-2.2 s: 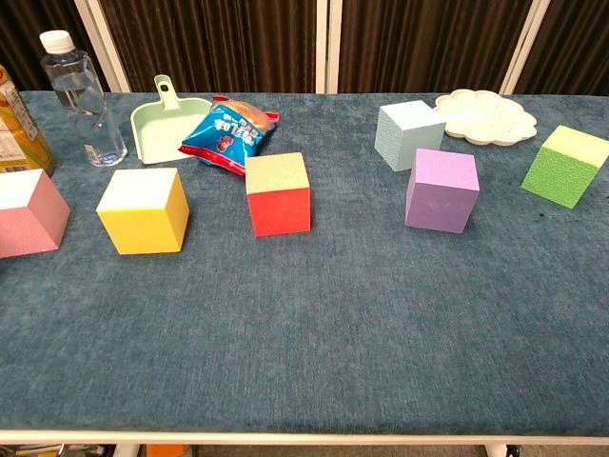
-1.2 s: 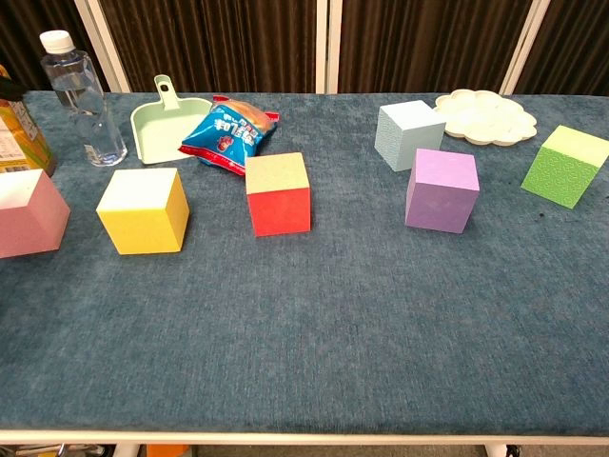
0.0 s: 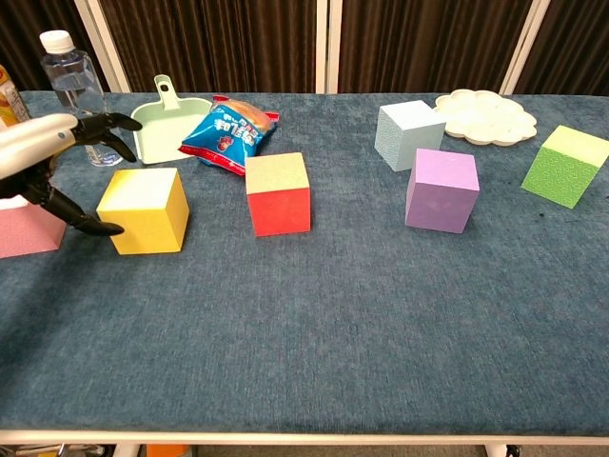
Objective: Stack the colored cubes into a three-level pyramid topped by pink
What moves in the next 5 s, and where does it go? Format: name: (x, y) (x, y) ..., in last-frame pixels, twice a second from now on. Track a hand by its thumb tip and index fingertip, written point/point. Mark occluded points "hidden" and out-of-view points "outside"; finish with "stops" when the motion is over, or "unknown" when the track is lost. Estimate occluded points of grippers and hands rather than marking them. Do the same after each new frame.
yellow cube: (144, 210) (152, 203) (171, 192) (200, 189) (220, 189) (224, 192) (226, 193) stops
left robot hand: (124, 230)/(143, 127) (149, 225)/(165, 125) (175, 211)/(188, 114) (205, 207)/(219, 114) (226, 208)/(242, 117) (231, 210)/(247, 121) (232, 210)/(250, 122) (236, 210)/(257, 124) (238, 209)/(260, 122) (197, 193)/(217, 96) (144, 176)/(160, 68)

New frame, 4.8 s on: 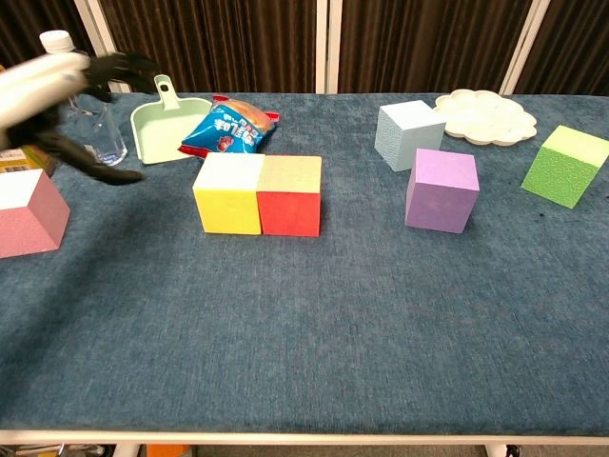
purple cube: (442, 190) (442, 190) (442, 190) (426, 177) (392, 182) (372, 186) (365, 189) (363, 193) (361, 195) (355, 196) (352, 194)
right robot hand: outside (495, 208)/(465, 106) (465, 209)/(440, 111) (437, 191)/(414, 90) (405, 195)/(368, 93) (385, 201)/(350, 98) (376, 205)/(345, 101) (372, 209)/(343, 107) (369, 210)/(341, 109) (364, 211)/(335, 109) (361, 210)/(332, 108)

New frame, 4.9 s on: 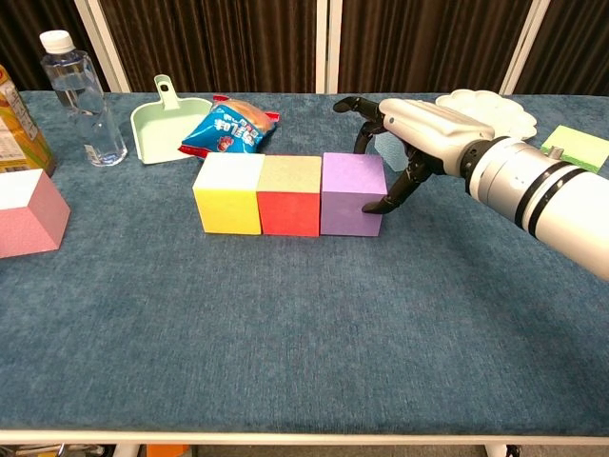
right robot hand: (362, 209)/(333, 108) (358, 210)/(329, 109) (355, 211)/(326, 110) (359, 219)/(327, 117) (370, 195)/(338, 85) (420, 131)/(397, 10) (481, 117)/(433, 18) (476, 129)/(415, 52) (452, 144)/(394, 76) (438, 148)/(386, 82) (429, 142)/(380, 74)

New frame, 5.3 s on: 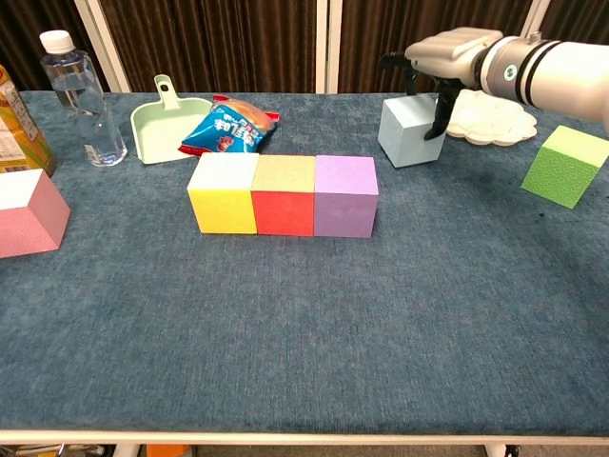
light blue cube: (412, 130) (387, 84) (348, 60) (307, 95) (276, 125) (263, 136) (257, 141) stops
right robot hand: (424, 138)/(378, 69) (401, 95)/(361, 18) (361, 74)/(327, 0) (316, 107)/(285, 11) (282, 136)/(250, 36) (270, 149)/(237, 48) (263, 155)/(232, 54) (261, 157)/(231, 56) (263, 160)/(232, 58) (270, 155)/(237, 50) (367, 100)/(336, 19)

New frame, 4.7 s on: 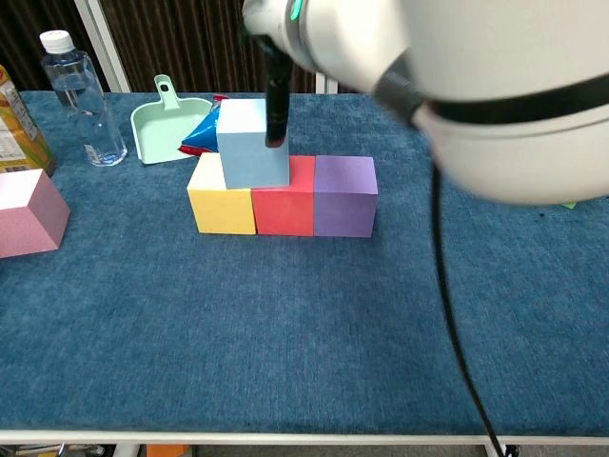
light blue cube: (253, 143) (253, 143) (253, 143) (253, 143) (253, 143) (254, 141) (262, 141) (267, 138) (265, 137) (258, 139) (251, 141)
left robot hand: outside (14, 191)/(27, 59) (118, 177)/(122, 60) (206, 166)/(201, 66) (238, 158)/(225, 65) (253, 149)/(234, 61) (261, 145)/(248, 57) (264, 141)/(261, 53) (261, 141)/(263, 50) (255, 144)/(254, 53) (248, 147)/(246, 56)
right robot hand: (273, 146)/(241, 40) (449, 61)/(419, 0) (568, 96)/(522, 25) (601, 101)/(554, 25) (607, 104)/(565, 31) (607, 105)/(572, 30) (607, 104)/(574, 24) (607, 102)/(574, 18) (607, 101)/(573, 15) (607, 102)/(571, 18) (607, 104)/(570, 21)

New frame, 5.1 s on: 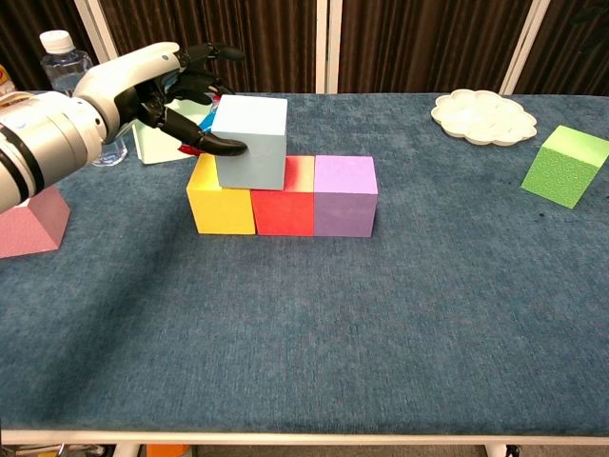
light blue cube: (250, 142) (251, 139) (248, 141) (250, 139) (256, 139) (257, 141) (252, 145) (253, 144) (260, 140) (263, 142) (255, 145)
left robot hand: (246, 148)/(245, 56) (249, 144)/(244, 55) (246, 148)/(242, 56) (248, 145)/(242, 54) (254, 144)/(248, 56) (255, 146)/(249, 58) (250, 150)/(243, 62) (251, 149)/(245, 61) (258, 145)/(253, 57) (260, 147)/(255, 60) (253, 149)/(248, 63)
right robot hand: (607, 105)/(570, 22) (607, 106)/(570, 23) (607, 109)/(571, 27) (607, 110)/(573, 30) (607, 112)/(575, 34) (607, 114)/(574, 37) (607, 115)/(573, 39) (607, 117)/(574, 42) (607, 118)/(576, 44) stops

